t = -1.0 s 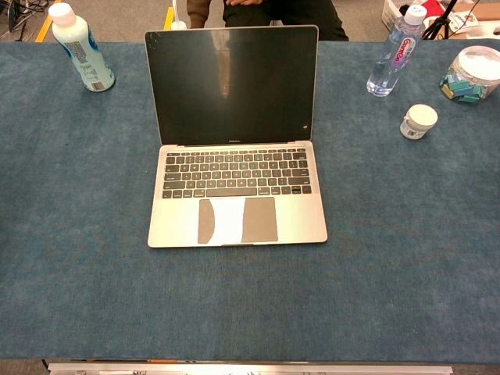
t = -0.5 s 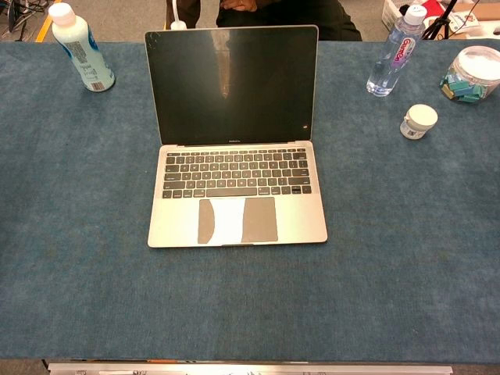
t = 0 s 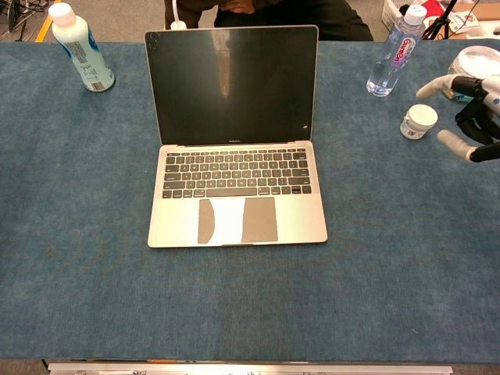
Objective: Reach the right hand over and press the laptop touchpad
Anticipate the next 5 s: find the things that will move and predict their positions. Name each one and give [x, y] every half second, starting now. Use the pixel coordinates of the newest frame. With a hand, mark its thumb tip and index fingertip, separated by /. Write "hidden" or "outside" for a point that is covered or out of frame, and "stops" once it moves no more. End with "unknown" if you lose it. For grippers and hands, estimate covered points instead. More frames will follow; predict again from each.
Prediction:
right robot hand: [439, 134]/[417, 95] [342, 194]/[338, 193] [326, 226]/[322, 223] [322, 241]/[319, 239] [321, 239]/[317, 237] [317, 241]/[305, 236] [315, 240]/[300, 234] [316, 237]/[302, 230] [317, 240]/[303, 233] [317, 237]/[303, 230] [333, 221]/[318, 213]
human hand on the left: [225, 8]/[220, 7] [223, 6]/[217, 7] [230, 4]/[226, 6] [264, 3]/[262, 11] [288, 8]/[283, 24] [293, 11]/[286, 25] [298, 15]/[289, 28] [300, 20]/[292, 30] [305, 22]/[298, 31] [305, 26]/[297, 34] outside
human hand on the right: outside outside outside [272, 3]/[274, 11] [292, 8]/[292, 25] [296, 11]/[293, 26] [300, 15]/[297, 28] [302, 19]/[300, 31] [308, 20]/[310, 32] [311, 28]/[313, 39] [312, 34]/[314, 43]

